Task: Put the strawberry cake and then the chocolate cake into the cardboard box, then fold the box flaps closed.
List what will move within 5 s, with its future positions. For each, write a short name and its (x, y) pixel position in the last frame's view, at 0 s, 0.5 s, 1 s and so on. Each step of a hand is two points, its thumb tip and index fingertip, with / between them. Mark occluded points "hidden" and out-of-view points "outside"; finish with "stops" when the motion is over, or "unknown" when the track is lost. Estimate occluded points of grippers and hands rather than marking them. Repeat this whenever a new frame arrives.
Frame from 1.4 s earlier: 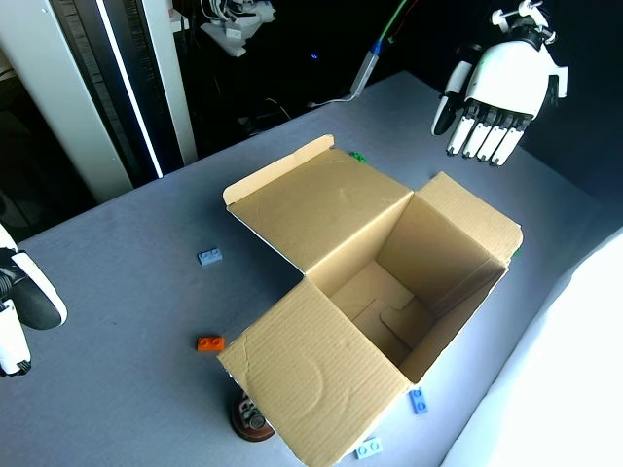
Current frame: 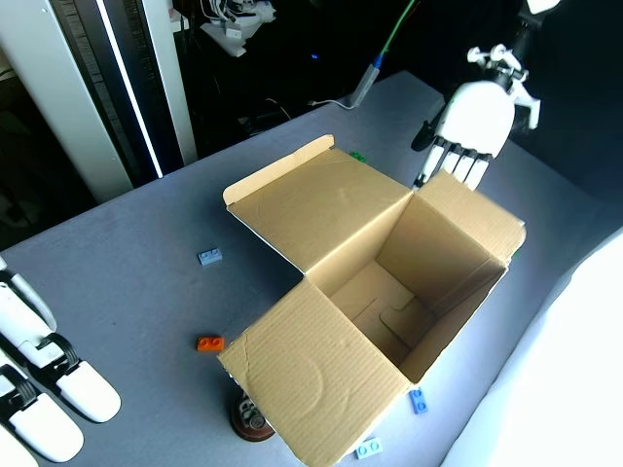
strawberry cake: hidden hidden hidden hidden hidden hidden hidden hidden (513, 186) (534, 172) (501, 164)
left hand: (51, 328)/(111, 412) (44, 330)/(112, 412) (36, 333)/(113, 412) (29, 336)/(114, 412) (24, 338)/(108, 414) (27, 333)/(113, 410) stops
right hand: (415, 148)/(416, 190) (420, 162)/(422, 201) (426, 176)/(427, 212) (431, 190)/(433, 224) (431, 195)/(431, 224) (432, 199)/(429, 223) (444, 197)/(443, 220) (472, 190)/(476, 214) (499, 179)/(508, 205) (517, 164)/(530, 191) (486, 154)/(480, 183)

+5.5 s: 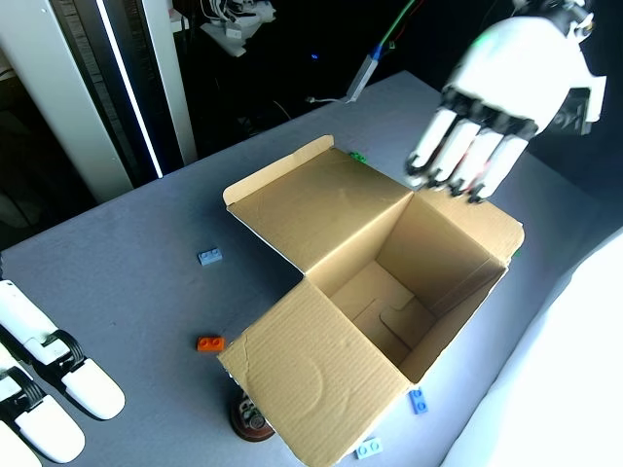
strawberry cake: (447, 165) (428, 197) (422, 247) (408, 277) (394, 307) (384, 331) stops
left hand: (29, 331)/(117, 409) (32, 330)/(120, 409) (37, 328)/(124, 406) (73, 329)/(151, 415) (109, 330)/(179, 424) (144, 334)/(208, 435) (181, 348)/(242, 451) (213, 373)/(269, 465) (243, 360)/(300, 449) (251, 357)/(307, 447) (244, 375)/(287, 436)
right hand: (433, 151)/(414, 182) (416, 180)/(396, 211) (414, 222)/(392, 261) (432, 202)/(429, 254) (450, 183)/(466, 248) (462, 165)/(494, 237) (450, 153)/(484, 212) (425, 144)/(458, 192) (398, 147)/(418, 192) (392, 149)/(411, 193) (397, 150)/(413, 193)

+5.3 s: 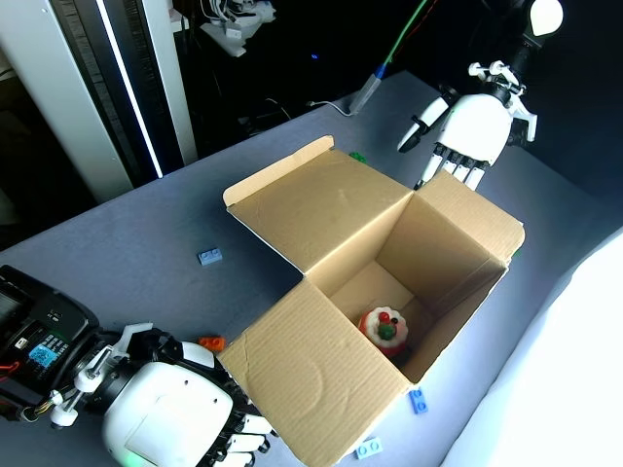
chocolate cake: hidden (211, 428) (209, 448) (268, 370) hidden hidden hidden hidden hidden (382, 282) (382, 282)
left hand: (238, 388)/(272, 428) (216, 408)/(241, 453) (218, 423)/(241, 465) (262, 344)/(319, 396) (345, 270)/(419, 290) (386, 255)/(455, 267) (390, 245)/(464, 255) (364, 237)/(466, 262) (332, 230)/(467, 272) (248, 286)/(306, 360) (191, 334)/(206, 419)
right hand: (400, 150)/(415, 193) (400, 150)/(415, 193) (402, 153)/(419, 194) (402, 154)/(421, 195) (401, 154)/(421, 195) (401, 155)/(421, 195) (401, 156)/(421, 196) (413, 158)/(438, 198) (428, 160)/(459, 202) (446, 158)/(484, 203) (451, 158)/(489, 206)

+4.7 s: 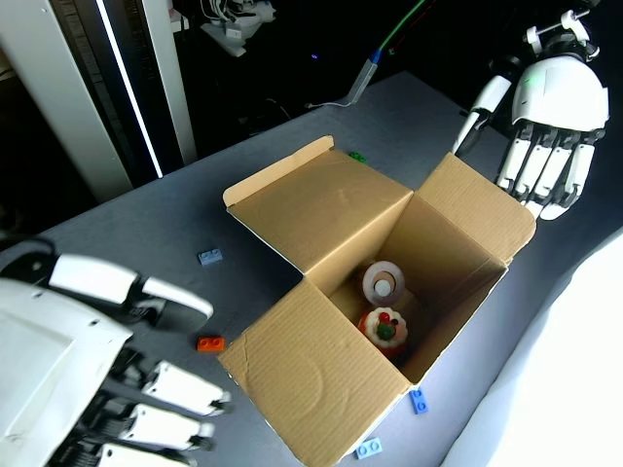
cardboard box: (376, 288) (376, 288) (371, 291) (370, 292) (370, 291) (373, 287) (376, 282) (377, 272) stops
left hand: (208, 315)/(225, 403) (180, 346)/(193, 430) (165, 344)/(181, 420) (177, 358)/(196, 423) (208, 350)/(234, 410) (242, 327)/(291, 405) (277, 304)/(349, 399) (300, 243)/(394, 312) (304, 248)/(366, 287) (297, 249)/(359, 286) (249, 252)/(307, 310)
right hand: (454, 157)/(494, 203) (449, 159)/(486, 207) (430, 151)/(462, 213) (399, 159)/(424, 225) (388, 176)/(412, 238) (403, 175)/(431, 239) (418, 174)/(450, 240) (454, 171)/(492, 233) (433, 165)/(458, 225) (402, 154)/(420, 199) (376, 144)/(390, 183)

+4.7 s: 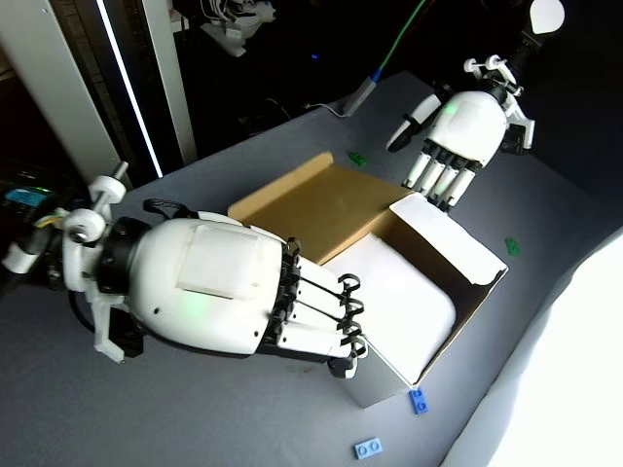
cardboard box: (378, 275) (377, 274) (377, 273) (383, 269) (391, 267) (394, 281) (398, 294) stops
left hand: (294, 249)/(356, 286) (219, 255)/(274, 326) (143, 260)/(192, 366) (116, 260)/(164, 380) (121, 256)/(166, 375) (121, 259)/(146, 364) (121, 262)/(127, 354) (122, 260)/(121, 351) (123, 258)/(120, 348) (124, 256)/(120, 344) (124, 254)/(120, 341)
right hand: (389, 150)/(405, 189) (367, 140)/(380, 179) (346, 130)/(355, 169) (339, 116)/(355, 158) (347, 110)/(374, 157) (371, 139)/(403, 199) (395, 168)/(433, 241) (398, 176)/(437, 250) (398, 171)/(434, 239) (402, 157)/(431, 210) (405, 142)/(429, 182)

